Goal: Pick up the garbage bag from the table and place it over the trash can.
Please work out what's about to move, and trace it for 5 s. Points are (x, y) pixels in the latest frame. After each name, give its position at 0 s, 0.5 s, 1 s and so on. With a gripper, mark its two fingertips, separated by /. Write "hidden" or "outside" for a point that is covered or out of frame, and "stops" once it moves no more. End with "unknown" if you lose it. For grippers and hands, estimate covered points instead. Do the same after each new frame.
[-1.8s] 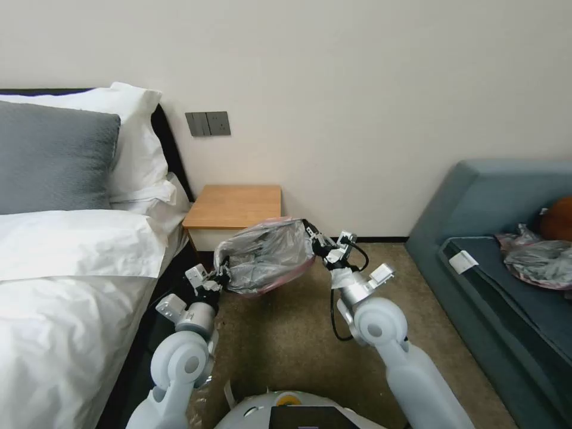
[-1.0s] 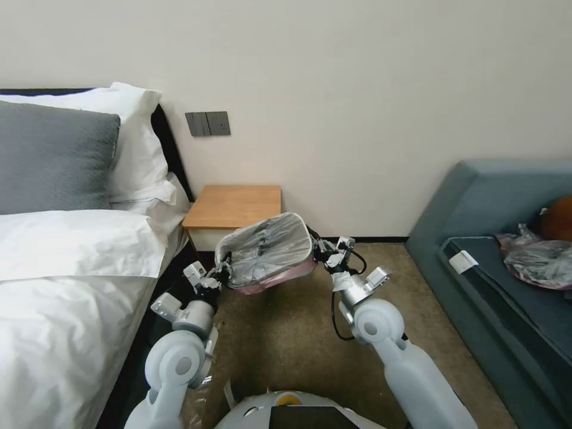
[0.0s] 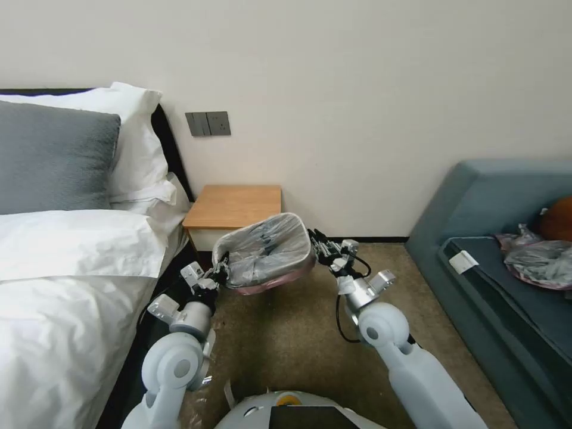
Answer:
translucent garbage bag: (265, 254) (259, 256) (264, 266) (266, 270) (267, 271) (267, 270) (267, 270) (269, 271) stops
small rectangular trash can: (263, 255) (257, 256) (264, 266) (266, 270) (267, 271) (267, 270) (267, 270) (269, 271) stops
robot's left gripper: (225, 253)/(226, 252) (222, 254)/(223, 254) (228, 257)/(229, 256) (232, 256)/(233, 256) (233, 254)/(234, 254) (233, 254)/(234, 254) (232, 253)/(233, 253) (236, 249)/(237, 249) stops
robot's right gripper: (317, 232)/(310, 232) (336, 223)/(316, 220) (304, 216)/(280, 235) (251, 246)/(243, 259) (237, 263)/(237, 264) (243, 266)/(243, 266) (251, 265)/(250, 265) (253, 270)/(253, 270) (257, 267)/(257, 267) stops

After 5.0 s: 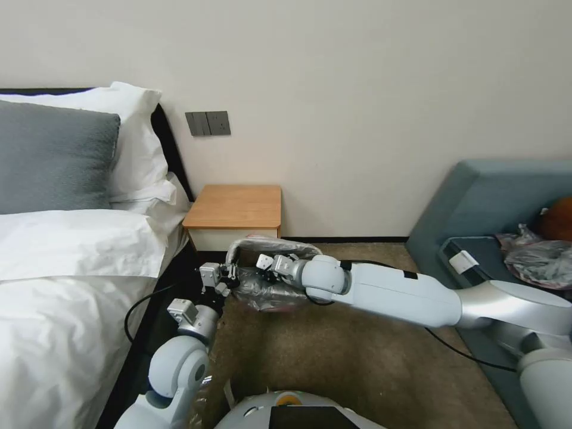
translucent garbage bag: (273, 273) (269, 276) (269, 284) (270, 297) (274, 308) (280, 316) (286, 325) (286, 327) (283, 324) stops
small rectangular trash can: (273, 273) (269, 276) (269, 284) (270, 297) (273, 308) (279, 316) (285, 325) (285, 327) (282, 324) stops
robot's left gripper: (238, 250)/(239, 250) (234, 256)/(235, 256) (234, 268)/(235, 268) (233, 284)/(234, 284) (237, 292)/(238, 292) (249, 302)/(250, 302) (253, 310)/(254, 310) (251, 312)/(252, 311) (244, 310)/(257, 307) (232, 306)/(259, 301) (213, 272)/(243, 272)
robot's right gripper: (258, 266)/(258, 266) (260, 263)/(260, 264) (273, 246)/(267, 254) (320, 225)/(295, 240) (349, 245)/(317, 256) (369, 254)/(333, 261) (369, 253)/(333, 260) (368, 255)/(332, 262) (369, 256)/(333, 262) (369, 257)/(334, 263) (374, 266)/(339, 269)

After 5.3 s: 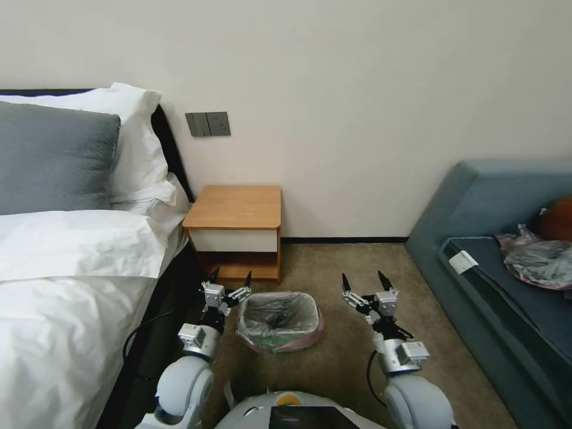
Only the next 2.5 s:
robot's left gripper: (220, 268)/(251, 271) (194, 266)/(228, 267) (190, 269)/(224, 269) stops
robot's right gripper: (378, 272)/(343, 275) (395, 273)/(359, 273) stops

